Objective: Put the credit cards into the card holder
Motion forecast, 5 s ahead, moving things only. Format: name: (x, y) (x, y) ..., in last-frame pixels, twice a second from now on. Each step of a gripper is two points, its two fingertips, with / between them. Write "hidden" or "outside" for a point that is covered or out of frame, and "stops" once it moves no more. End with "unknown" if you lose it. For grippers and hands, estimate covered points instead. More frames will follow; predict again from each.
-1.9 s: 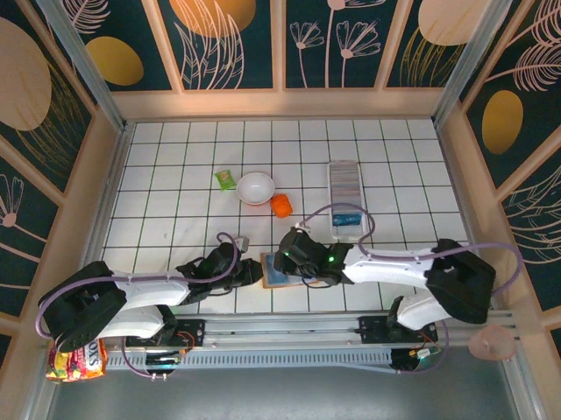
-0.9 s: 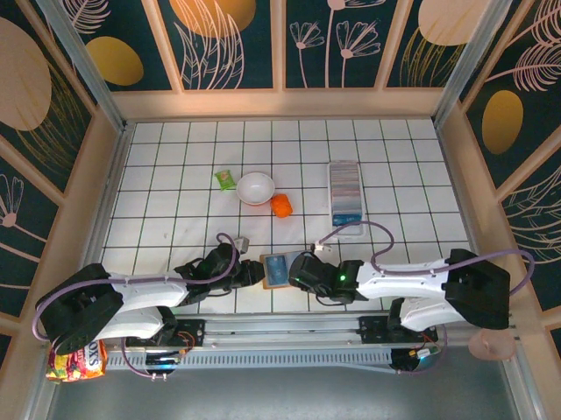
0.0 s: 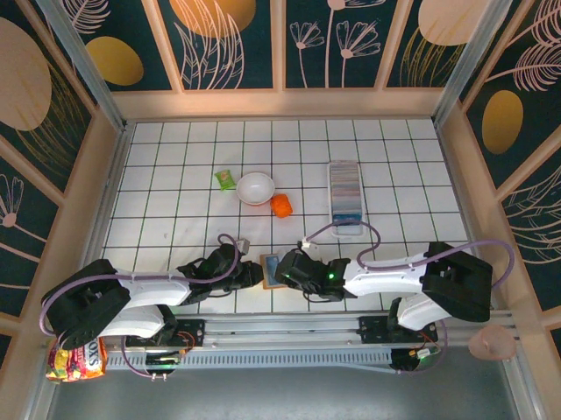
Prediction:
robot's left gripper: (260, 274)/(264, 273) (259, 274)/(262, 273) (240, 263)/(248, 260) (236, 262)/(247, 257) (246, 263)/(259, 259) (250, 263)/(263, 260) stops
robot's right gripper: (281, 271)/(295, 275) (265, 266)/(278, 269) (245, 253)/(257, 253) (306, 185)/(320, 171) (347, 206)/(352, 182) (344, 219)/(343, 192) (344, 215)/(343, 190) (344, 211)/(344, 193) (345, 209)/(344, 199) stops

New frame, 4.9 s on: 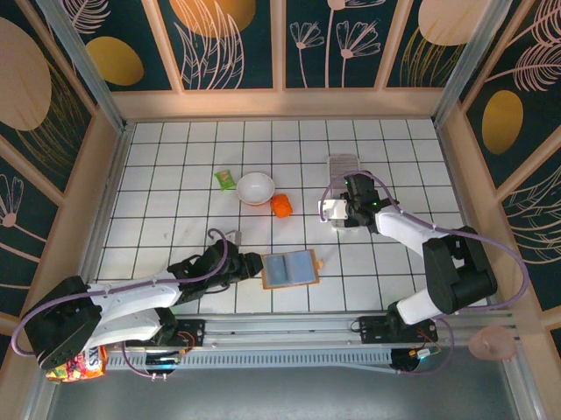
blue credit card: hidden hidden hidden (329, 217) (304, 231) (297, 257) (296, 262) (295, 263) (295, 266) (294, 269) (291, 271)
robot's left gripper: (252, 264)/(261, 261) (253, 264)/(261, 262) (251, 265)/(259, 262) (250, 260)/(258, 257) (254, 261)/(260, 259) (256, 266)/(261, 265) (259, 268)/(262, 267) stops
robot's right gripper: (345, 208)/(345, 203) (345, 203)/(345, 200) (342, 202)/(342, 202) (330, 191)/(330, 191) (308, 247)/(308, 247) (303, 256)/(303, 256) (301, 260)/(301, 260) (302, 259)/(302, 259) (302, 264)/(302, 264) (299, 266)/(299, 266) (298, 268)/(298, 268)

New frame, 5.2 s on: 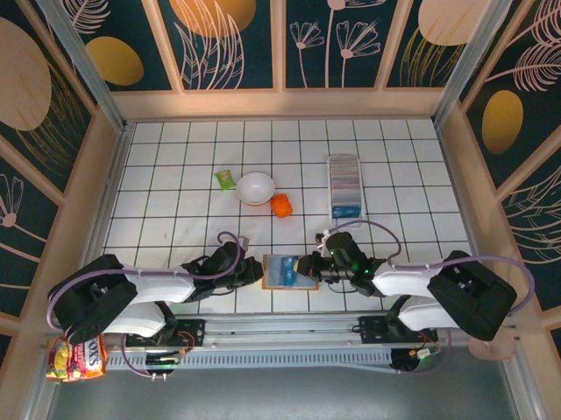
blue credit card: (289, 271) (284, 271) (282, 271) (280, 272) (278, 272) stops
robot's left gripper: (262, 270)/(262, 270) (262, 270)/(262, 270) (263, 271)/(263, 271) (261, 273)/(261, 273) (260, 273)/(261, 273) (261, 274)/(261, 274) (258, 274)/(259, 274) (254, 271)/(254, 271) (229, 263)/(232, 261) (222, 261)/(231, 256) (232, 257)/(245, 253)
robot's right gripper: (296, 268)/(296, 268) (289, 266)/(291, 267) (284, 268)/(288, 269) (284, 263)/(297, 265) (295, 273)/(310, 275) (282, 271)/(297, 273) (274, 275)/(289, 276) (267, 270)/(281, 272) (244, 261)/(257, 262) (261, 201)/(273, 197) (341, 213)/(346, 190)

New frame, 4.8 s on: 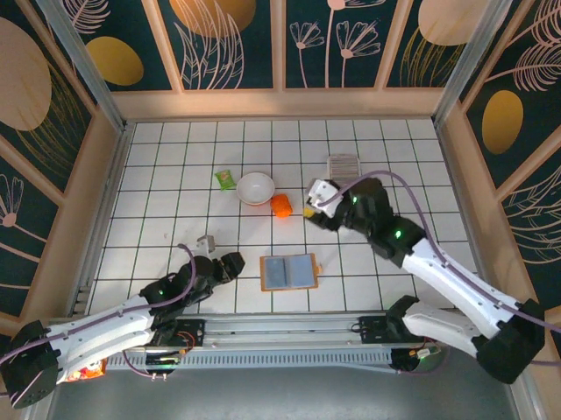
blue credit card: hidden hidden hidden hidden hidden hidden (322, 213) (300, 260) (297, 264) (294, 267) (293, 269)
robot's left gripper: (229, 261)/(241, 256) (232, 256)/(245, 254) (231, 260)/(243, 257) (232, 260)/(242, 258) (233, 260)/(242, 258) (238, 259)/(245, 258) (243, 261)/(249, 259) (257, 264)/(263, 263) (255, 269)/(261, 268) (256, 274)/(262, 273) (258, 275)/(263, 273)
robot's right gripper: (305, 209)/(315, 190) (348, 221)/(346, 196) (345, 210)/(342, 193) (345, 204)/(344, 197) (346, 201)/(345, 199) (342, 210)/(342, 210) (325, 214)/(325, 214) (304, 258)/(304, 258) (298, 266)/(298, 266) stops

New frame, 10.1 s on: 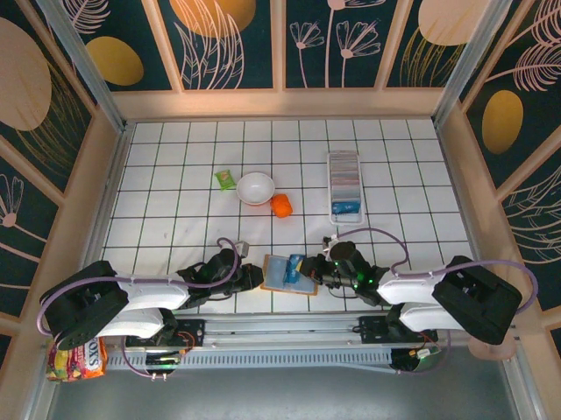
blue credit card: (294, 269) (291, 272) (290, 274) (291, 276) (285, 275) (285, 275) (281, 274) stops
robot's right gripper: (299, 267)/(299, 267) (295, 271)/(295, 271) (295, 273)/(295, 273) (296, 274)/(296, 274) (289, 272)/(292, 274) (292, 271)/(296, 273) (284, 270)/(288, 271) (287, 272)/(287, 272) (288, 269)/(295, 271) (301, 278)/(311, 280) (285, 273)/(295, 275)

